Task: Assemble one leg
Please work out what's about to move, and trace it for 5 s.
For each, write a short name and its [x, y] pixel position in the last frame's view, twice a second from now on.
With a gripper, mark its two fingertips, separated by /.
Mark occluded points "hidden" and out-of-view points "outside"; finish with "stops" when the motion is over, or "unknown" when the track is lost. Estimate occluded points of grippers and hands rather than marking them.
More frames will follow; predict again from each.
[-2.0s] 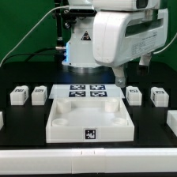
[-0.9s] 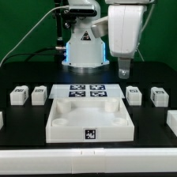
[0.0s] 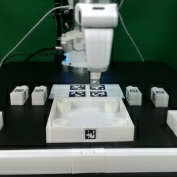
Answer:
white square tabletop: [90, 121] [90, 121] [90, 121] [90, 121] [89, 122] [88, 123] [108, 126] [127, 129] [138, 132] stops
gripper: [102, 82]/[97, 74] [91, 101]/[89, 90] [91, 109]/[90, 97] [89, 111]/[88, 101] [89, 108]/[88, 105] [89, 107]/[89, 105] [92, 107]/[91, 106] [120, 114]/[119, 113] [131, 117]/[130, 116] [130, 118]/[130, 116] [132, 124]/[128, 111]

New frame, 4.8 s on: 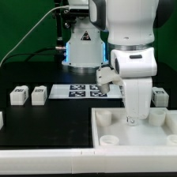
gripper: [132, 122]/[128, 112] [132, 125]/[127, 110] [132, 124]/[128, 110] [145, 103]/[154, 93] [151, 97]/[174, 90] [155, 96]/outside [155, 91]/outside [154, 91]/outside [154, 91]/outside [151, 98]/[175, 96] [155, 98]/[171, 97]

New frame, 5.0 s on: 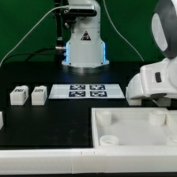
white table leg with tags: [161, 97] [162, 97] [162, 95] [166, 78] [169, 65] [172, 62] [175, 56] [175, 60] [175, 74] [175, 90] [174, 108]
gripper: [155, 98]/[171, 97] [158, 98]/[169, 97] [158, 98]/[169, 97] [162, 82]/[175, 80] [163, 59]/[175, 58] [166, 61]/outside [174, 46]/outside [170, 53]/outside [172, 74]/outside [169, 78]/outside [169, 99]/outside

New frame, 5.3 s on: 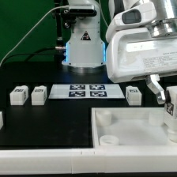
white table leg with tags: [174, 113] [175, 113] [175, 118] [174, 121] stops
gripper: [169, 102]/outside [171, 102]/outside [171, 106]/outside [169, 111]/outside [167, 112]/outside [159, 113]/outside [159, 113]/outside [159, 101]/outside [166, 102]/outside [167, 112]/outside [156, 119]/outside

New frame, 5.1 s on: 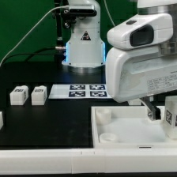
white table leg with tags: [174, 121] [171, 121] [174, 123] [175, 123] [175, 123] [175, 123] [175, 123] [175, 124] [175, 124] stops
gripper: [156, 119]/outside [166, 116]/outside [164, 118]/outside [166, 113]/outside [164, 112]/outside [159, 113]/outside [161, 113]/outside [169, 113]/outside [170, 112]/outside [175, 110]/outside [168, 108]/outside

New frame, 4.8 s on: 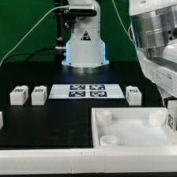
gripper: [172, 109]/outside [164, 110]/outside [159, 118]/outside [167, 117]/outside [169, 115]/outside outside [173, 112]/outside [166, 116]/outside [160, 119]/outside [171, 118]/outside outside

